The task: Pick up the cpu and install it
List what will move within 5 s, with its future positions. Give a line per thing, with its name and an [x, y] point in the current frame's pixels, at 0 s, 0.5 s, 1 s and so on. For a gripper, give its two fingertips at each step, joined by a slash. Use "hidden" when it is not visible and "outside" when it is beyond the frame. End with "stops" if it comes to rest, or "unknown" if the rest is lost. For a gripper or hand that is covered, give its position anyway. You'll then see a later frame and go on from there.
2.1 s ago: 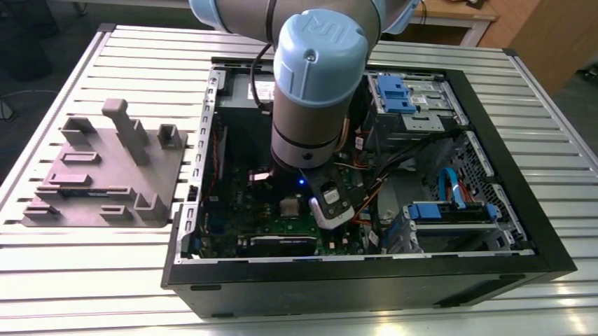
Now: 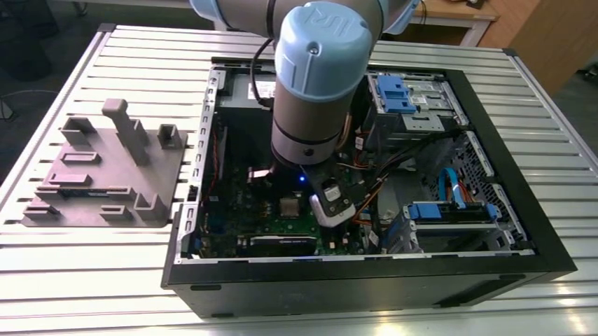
gripper: [306, 209]/[280, 209] [305, 207]/[282, 206] [299, 205]/[287, 205] [293, 205]/[293, 205] stops

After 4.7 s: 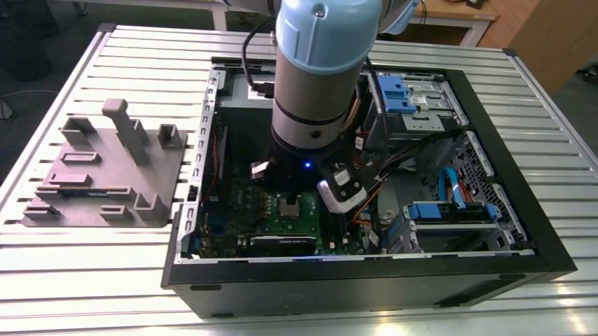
gripper: [294, 201]/[293, 201] [293, 202]/[293, 202] [293, 202]/[292, 202] [293, 203]/[292, 203] [300, 201]/[300, 201] [302, 198]/[302, 199] [303, 193]/[303, 193] stops

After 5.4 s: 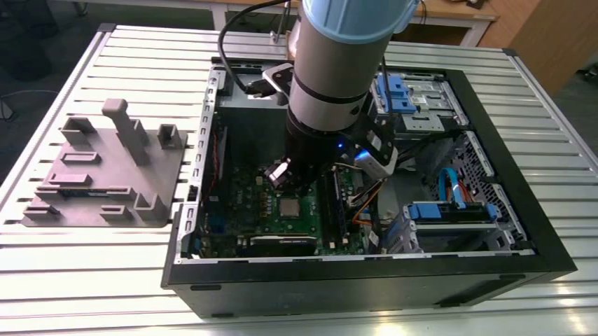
gripper: [303, 193]/[303, 194] [303, 194]/[302, 194] [303, 195]/[302, 195] [308, 187]/[307, 187] [312, 181]/[312, 181] [312, 181]/[312, 181] [312, 181]/[312, 181] [311, 182]/[311, 182] [311, 178]/[311, 179] stops

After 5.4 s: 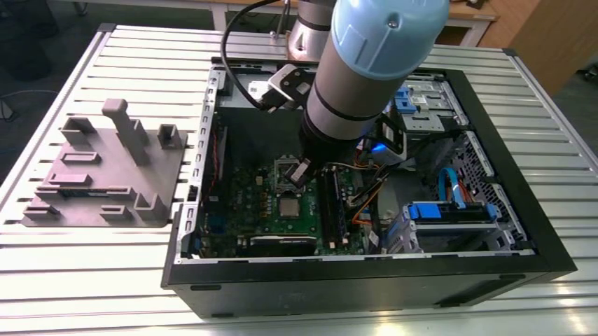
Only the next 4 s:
gripper: [311, 175]/[311, 176] [314, 175]/[314, 175] [317, 172]/[317, 172] [317, 166]/[317, 167] [316, 167]/[316, 167] [316, 167]/[316, 167] [317, 163]/[317, 164] stops

